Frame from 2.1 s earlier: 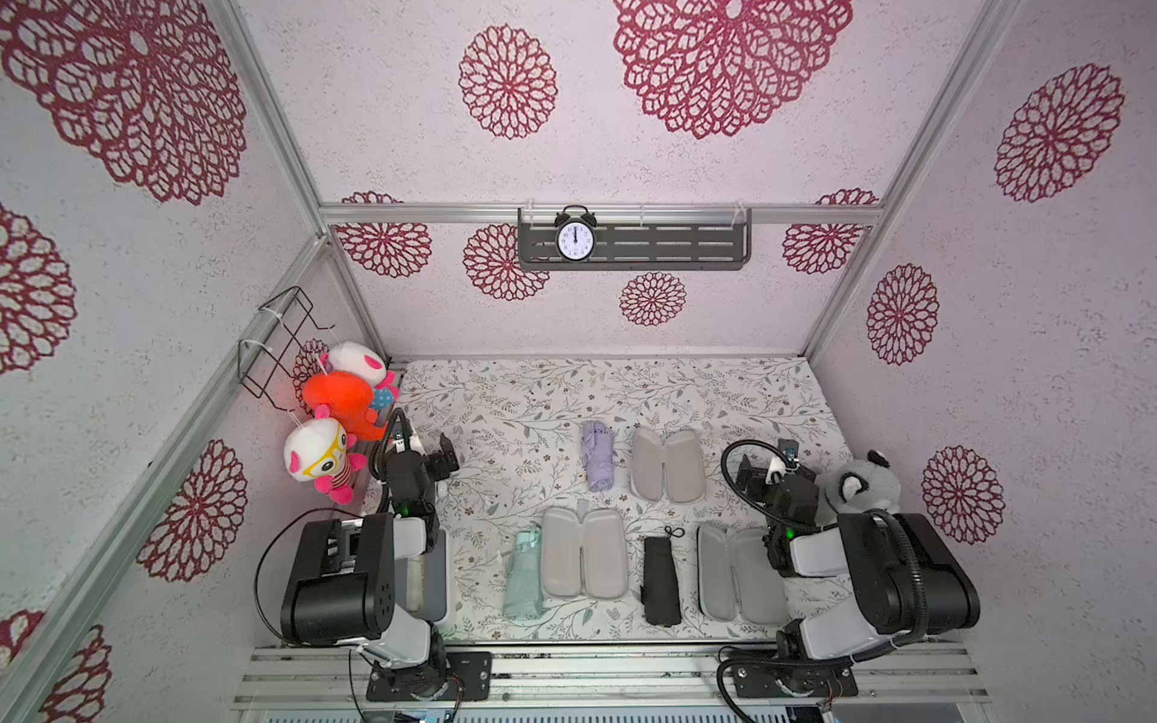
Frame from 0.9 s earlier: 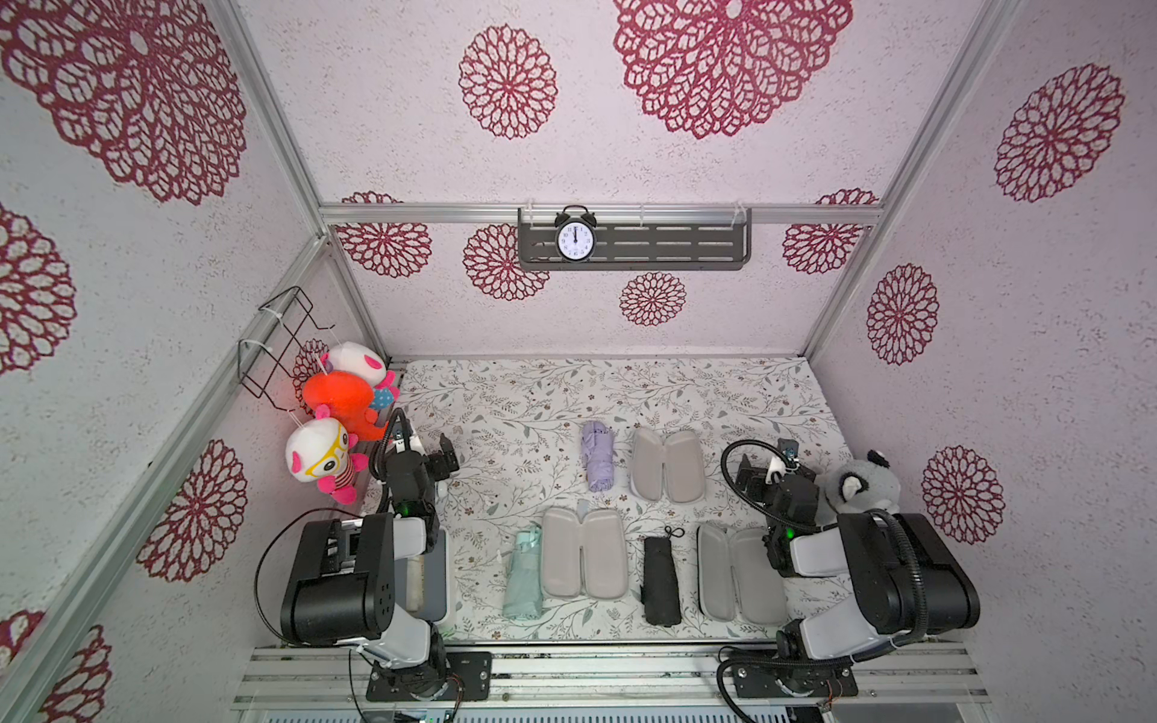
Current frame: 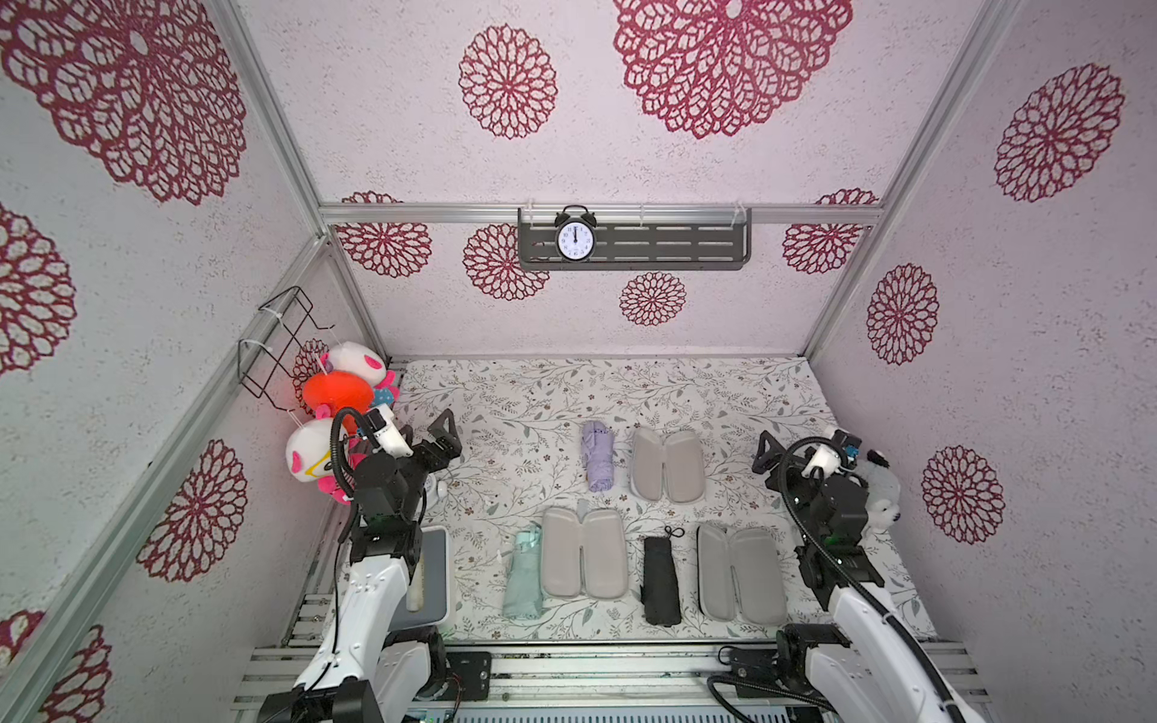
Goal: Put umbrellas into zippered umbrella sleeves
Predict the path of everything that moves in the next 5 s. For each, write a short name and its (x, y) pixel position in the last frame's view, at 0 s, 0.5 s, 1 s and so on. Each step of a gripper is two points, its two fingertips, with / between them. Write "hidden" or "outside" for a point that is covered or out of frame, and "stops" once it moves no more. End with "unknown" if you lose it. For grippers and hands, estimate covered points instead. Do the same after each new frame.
mint green folded umbrella: (524, 573) (524, 573) (524, 573) (524, 573) (524, 573) (522, 573) (525, 559) (542, 546) (566, 552) stops
robot's left gripper: (412, 427)/(450, 412) (490, 455)/(523, 441) (492, 540)/(530, 527) (500, 578)/(536, 566) (506, 581)/(545, 569) (506, 582)/(536, 574) (498, 571)/(522, 566) (536, 542)/(563, 538) (555, 554)/(583, 552) (555, 555)/(584, 550) (541, 543)/(580, 537)
robot's right gripper: (765, 433)/(807, 448) (705, 470)/(739, 474) (660, 488)/(698, 482) (657, 494)/(695, 487) (657, 493)/(694, 486) (657, 493)/(695, 486) (656, 498)/(693, 491) (646, 507)/(683, 500) stops

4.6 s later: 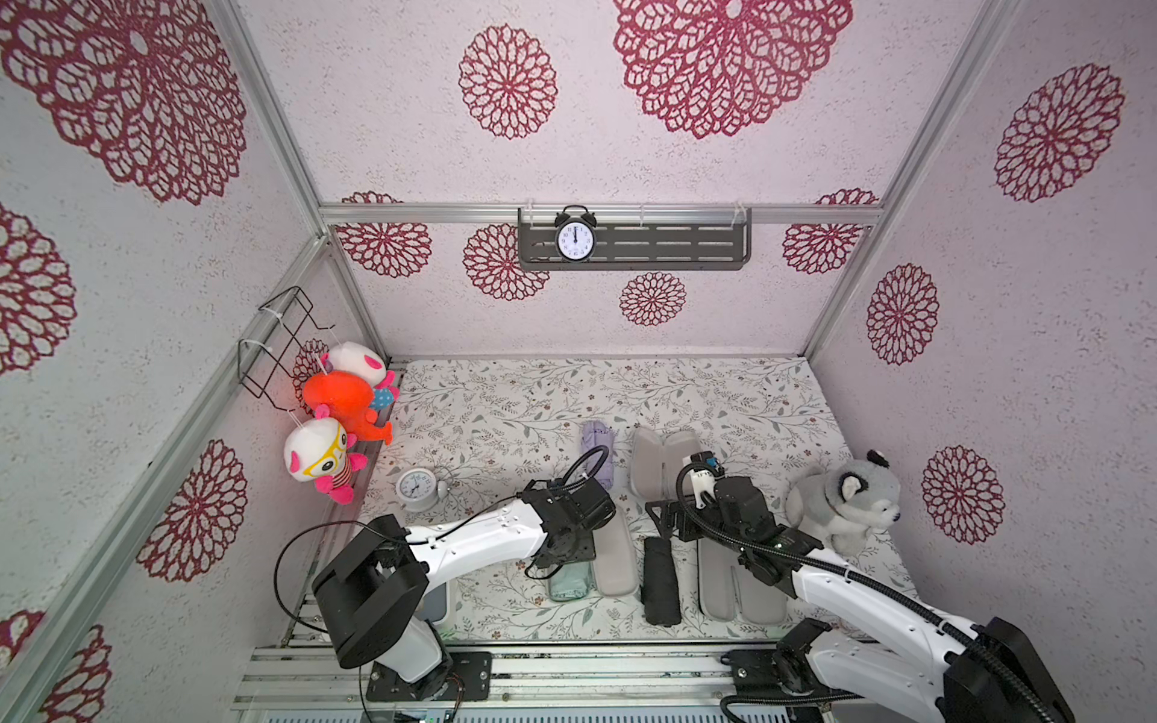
mint green zippered sleeve: (589, 551) (589, 551) (589, 551) (586, 552) (584, 553) (584, 553) (581, 552) (571, 552) (560, 554) stops
robot's left gripper: (554, 555)/(584, 549) (537, 532)/(576, 527) (549, 491)/(573, 491) (568, 496)/(586, 497) (564, 488)/(588, 487) (515, 543)/(535, 539) (531, 557)/(550, 553) (535, 554)/(552, 550) (523, 555)/(538, 551) (513, 559)/(545, 546) (535, 555)/(552, 547)
robot's right gripper: (647, 507)/(684, 499) (646, 509)/(679, 501) (634, 514)/(649, 510) (617, 524)/(631, 519) (620, 515)/(637, 509) (626, 525)/(637, 521) (612, 526)/(623, 522) (586, 529)/(595, 524) (569, 528)/(580, 522) (564, 536)/(578, 528) (569, 548)/(589, 537)

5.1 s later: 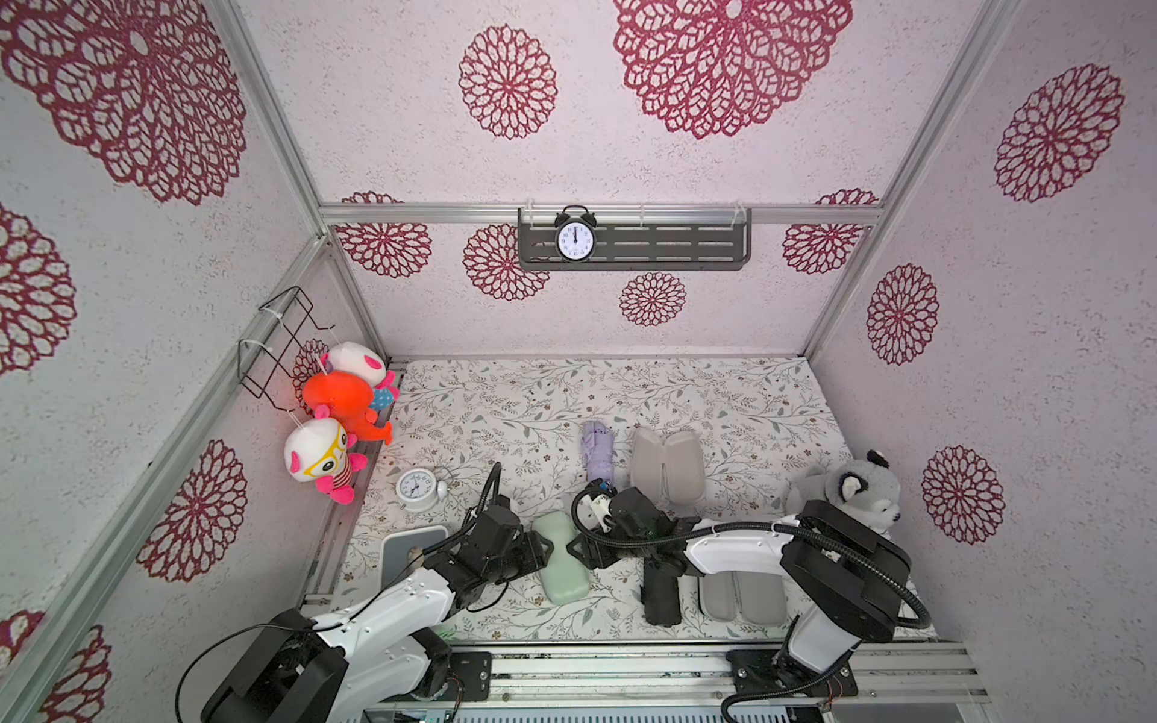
mint green zippered sleeve: (560, 557) (560, 553) (560, 549) (558, 549) (559, 541) (560, 531) (562, 534) (565, 544) (558, 550) (550, 551) (547, 549)
robot's left gripper: (534, 556)/(552, 548) (537, 555)/(547, 551) (541, 552)/(546, 549) (538, 549)/(543, 547) (546, 543)/(550, 541) (543, 538)/(550, 534) (542, 535)/(563, 525) (537, 541)/(566, 526) (531, 553)/(554, 541) stops
robot's right gripper: (569, 547)/(589, 537) (556, 551)/(575, 543) (551, 541)/(568, 536) (558, 542)/(574, 538) (557, 533)/(572, 530) (557, 523)/(565, 523) (562, 519)/(569, 520) (566, 533)/(571, 533) (555, 539)/(559, 539) (548, 540)/(551, 540) (543, 534)/(546, 535)

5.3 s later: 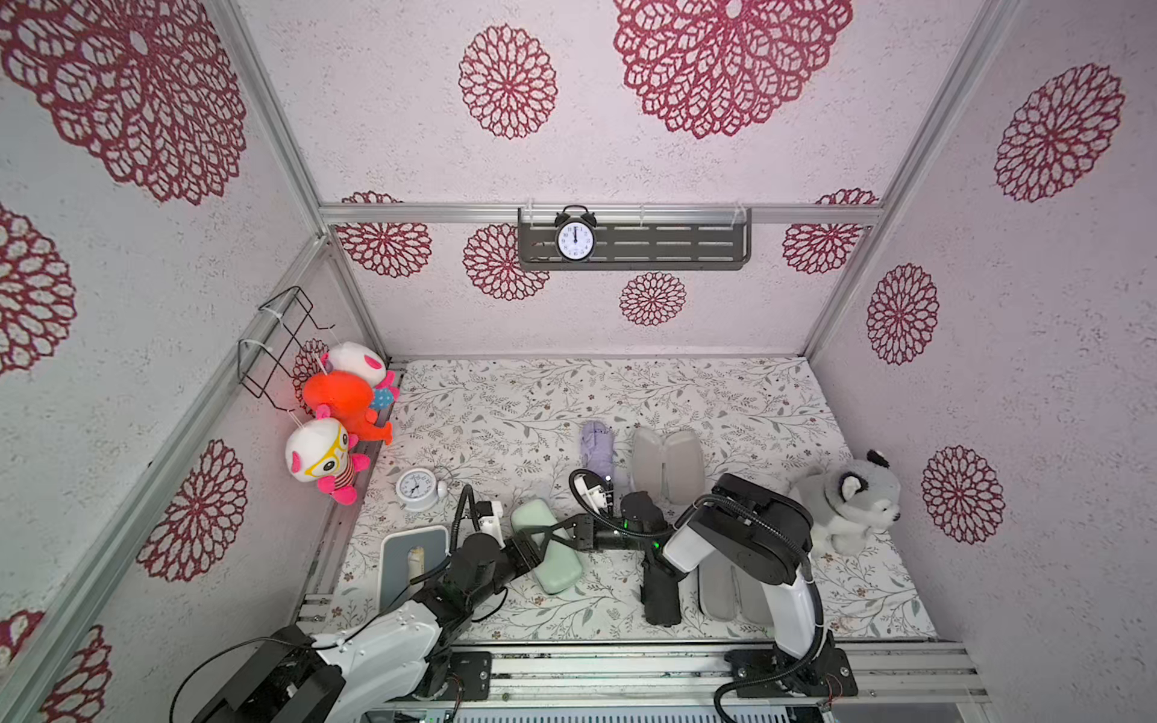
mint green zippered sleeve: (546, 546) (549, 533) (556, 503) (567, 485) (577, 478) (580, 479) (581, 478) (582, 477) (582, 474) (578, 471) (574, 467)
robot's left gripper: (536, 542)/(552, 534) (540, 526)/(550, 521) (549, 490)/(557, 488) (563, 472)/(570, 471) (577, 464)/(581, 465) (580, 465)/(583, 466) (581, 464)/(584, 464) (582, 461)/(585, 460) (581, 459)/(584, 459) (577, 456)/(581, 455) (571, 454)/(576, 453)
robot's right gripper: (545, 533)/(548, 534) (550, 525)/(559, 526) (587, 478)/(600, 470) (614, 483)/(628, 461) (612, 490)/(620, 470) (606, 481)/(611, 466) (607, 469)/(608, 467) (608, 470)/(609, 468) (608, 492)/(609, 490) (600, 519)/(601, 517) (588, 528)/(588, 526)

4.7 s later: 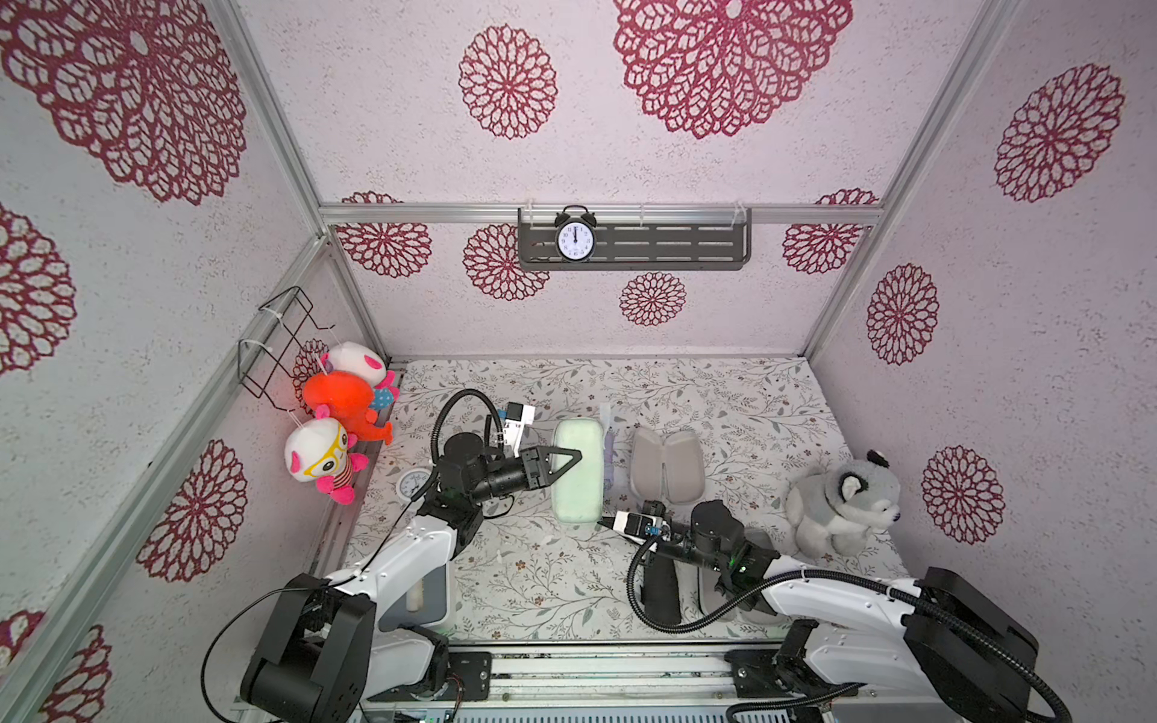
mint green zippered sleeve: (577, 470) (572, 465) (557, 459) (540, 454) (533, 454) (537, 470) (547, 497) (555, 519) stops
robot's left gripper: (575, 455)/(579, 454) (568, 453)/(573, 451) (549, 446)/(557, 444) (531, 445)/(539, 443) (523, 447)/(531, 444) (524, 449)/(533, 446) (529, 467)/(537, 463) (550, 513)/(559, 510) (550, 516)/(559, 511) (543, 524)/(559, 514) (525, 523)/(555, 505)
robot's right gripper: (598, 523)/(599, 521) (573, 529)/(573, 527) (553, 513)/(554, 512) (541, 507)/(542, 505) (531, 506)/(532, 504) (528, 505)/(530, 504) (539, 543)/(558, 516) (576, 537)/(606, 510) (551, 556)/(578, 525) stops

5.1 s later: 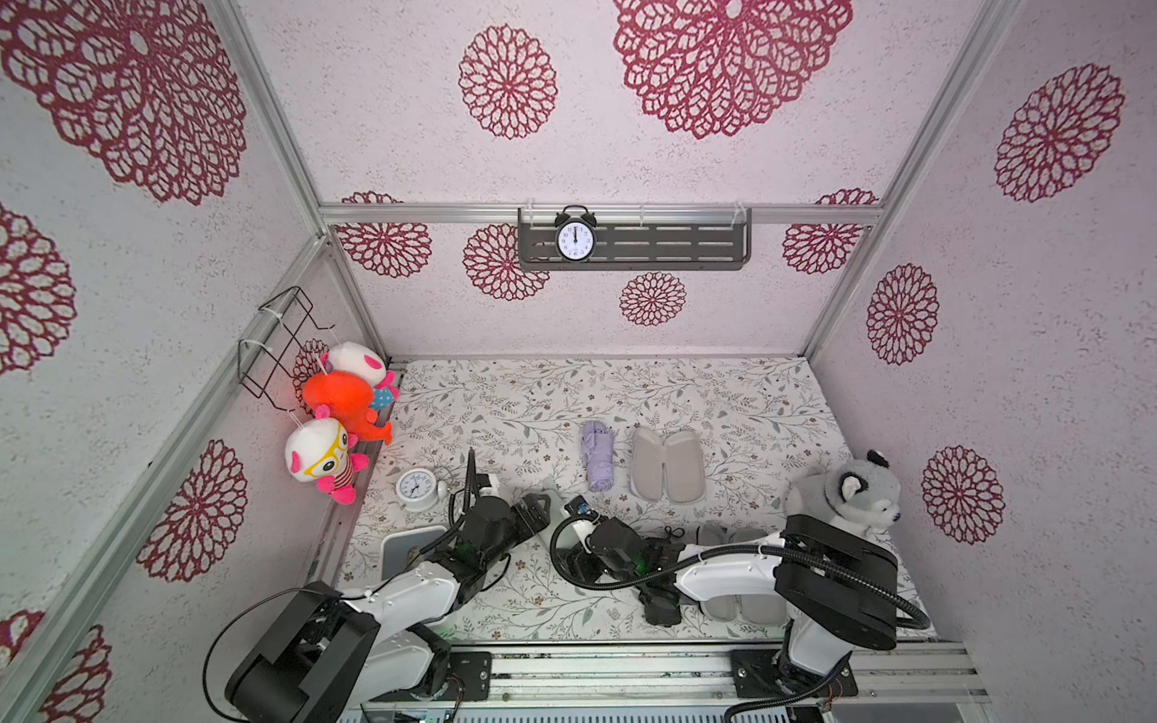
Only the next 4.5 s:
robot's left gripper: (516, 518)/(547, 499) (513, 498)/(544, 484) (533, 518)/(554, 511) (533, 539)/(555, 532) (515, 539)/(544, 529) (506, 546)/(540, 534) (502, 511)/(537, 502) (520, 505)/(552, 499) stops
robot's right gripper: (555, 551)/(582, 528) (582, 564)/(610, 539) (599, 552)/(628, 532) (600, 545)/(625, 525) (572, 534)/(595, 514) (577, 529)/(603, 506) (583, 542)/(605, 524) (575, 545)/(594, 528) (583, 533)/(593, 524) (586, 525)/(589, 522)

